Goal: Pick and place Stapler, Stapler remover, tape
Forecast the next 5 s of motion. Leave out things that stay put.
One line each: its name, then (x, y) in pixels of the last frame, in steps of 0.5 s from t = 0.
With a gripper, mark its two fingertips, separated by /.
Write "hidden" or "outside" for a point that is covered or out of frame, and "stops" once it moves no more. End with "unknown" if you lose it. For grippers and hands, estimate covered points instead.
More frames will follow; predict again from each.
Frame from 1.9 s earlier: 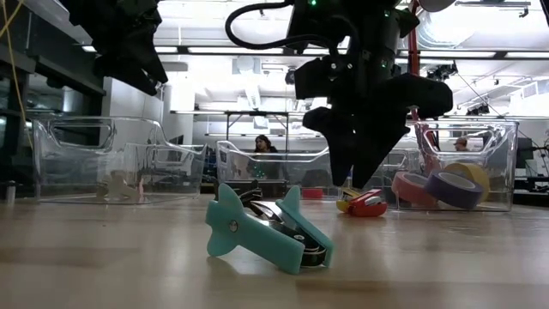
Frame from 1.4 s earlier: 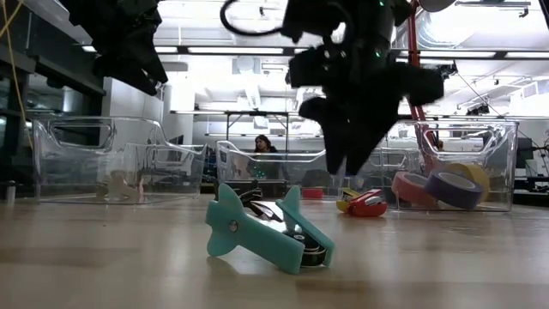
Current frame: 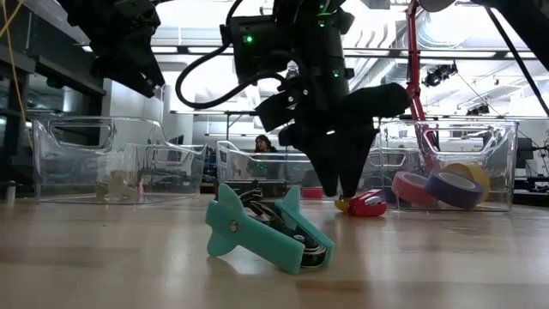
small yellow stapler: (352, 202) (352, 202) (352, 202) (352, 202) (352, 202) (352, 202) (352, 194) (338, 163) (310, 133) (291, 132) (291, 148)
robot's right gripper: (353, 195)/(336, 195) (360, 194)/(343, 194) (357, 194)/(344, 194) (359, 194)/(341, 194) (357, 199)/(345, 198) (353, 199)/(349, 198) (360, 197)/(355, 198) (340, 152)/(337, 153) (297, 120)/(297, 121) (280, 123)/(282, 123) (287, 148)/(290, 148)

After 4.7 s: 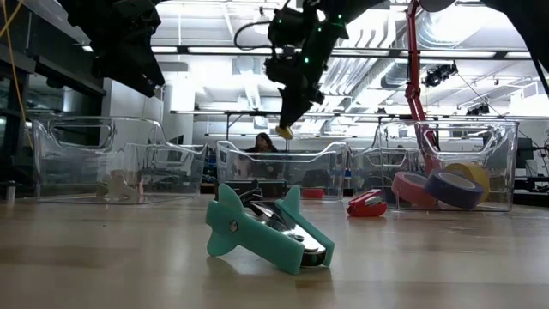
small yellow stapler: (284, 132) (296, 159) (299, 183) (297, 192) stops
small red stapler: (367, 204) (367, 204) (367, 204) (367, 204) (367, 204) (367, 204) (367, 204) (367, 204) (366, 203) (364, 200) (315, 147)
robot's left gripper: (154, 94)/(163, 84) (153, 94)/(164, 83) (154, 94)/(164, 84) (153, 94)/(164, 84) (149, 97)/(159, 87) (146, 99)/(155, 89) (145, 100)/(154, 88) stops
robot's right gripper: (283, 127)/(285, 127) (293, 159)/(296, 159) (296, 164)/(300, 165) (295, 161)/(301, 162) (300, 119)/(302, 125) (327, 104)/(321, 115) (371, 138)/(345, 146) (384, 193)/(357, 188) (381, 211)/(359, 205) (372, 208)/(365, 206) (306, 139)/(303, 140)

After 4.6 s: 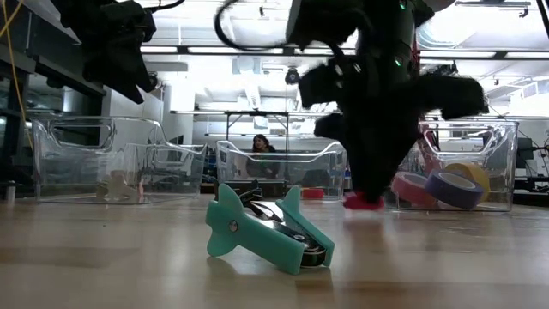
small red stapler: (364, 200) (302, 133) (294, 126) (299, 144) (304, 164) (308, 180) (311, 189) stops
robot's right gripper: (368, 202)/(362, 201) (299, 129)/(297, 130) (293, 124)/(293, 125) (303, 139)/(304, 139) (305, 164)/(306, 164) (308, 170)/(309, 170) (317, 152)/(320, 155) (311, 77)/(313, 85) (302, 38)/(304, 52) (276, 24)/(279, 44) (301, 37)/(302, 62)

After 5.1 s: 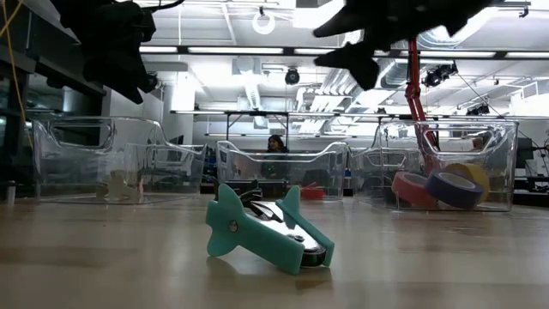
robot's left gripper: (142, 101)/(149, 91) (142, 101)/(150, 91) (141, 101)/(150, 91) (142, 101)/(150, 91) (140, 105)/(149, 94) (138, 115)/(146, 104) (176, 97)/(177, 78) (200, 115)/(178, 97) (233, 141)/(209, 128) (232, 164)/(196, 161) (248, 190)/(213, 199)
robot's right gripper: (311, 34)/(311, 59) (372, 17)/(364, 44) (401, 25)/(391, 51) (420, 30)/(407, 56) (429, 39)/(417, 65) (438, 47)/(426, 71) (440, 63)/(427, 85) (429, 68)/(422, 87) stops

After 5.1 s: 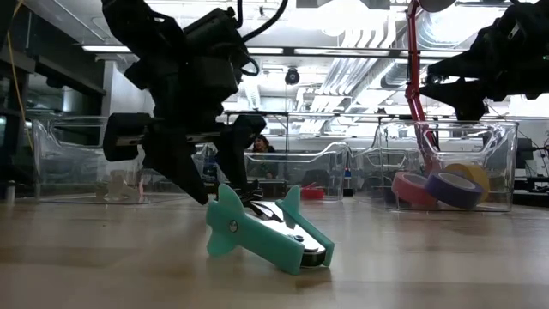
black staple remover: (238, 197) (242, 196) (250, 173) (244, 137) (172, 125) (154, 152) (162, 171) (165, 182) (169, 185) stops
robot's left gripper: (245, 192)/(207, 200) (254, 202)/(220, 211) (245, 203)/(234, 204) (246, 143)/(244, 143) (168, 121)/(170, 121) (151, 151)/(157, 152) (163, 180)/(170, 181) (156, 184)/(169, 186) (153, 161)/(172, 164) (190, 117)/(190, 114) (244, 105)/(216, 100)

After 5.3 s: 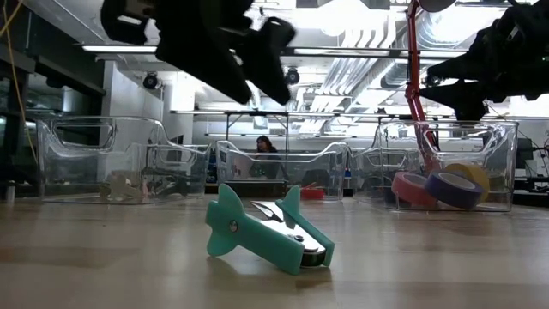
teal staple remover: (269, 230) (269, 230) (269, 230) (269, 230) (269, 230) (274, 231) (295, 211) (289, 178) (232, 169) (175, 160) (149, 165)
robot's left gripper: (283, 100)/(247, 99) (296, 130)/(221, 132) (289, 168)/(157, 184) (304, 186)/(176, 212) (314, 210)/(177, 240) (304, 224)/(221, 242) (285, 226)/(257, 232) (297, 148)/(286, 150) (227, 86)/(226, 86) (161, 97)/(164, 98) (140, 168)/(146, 168)

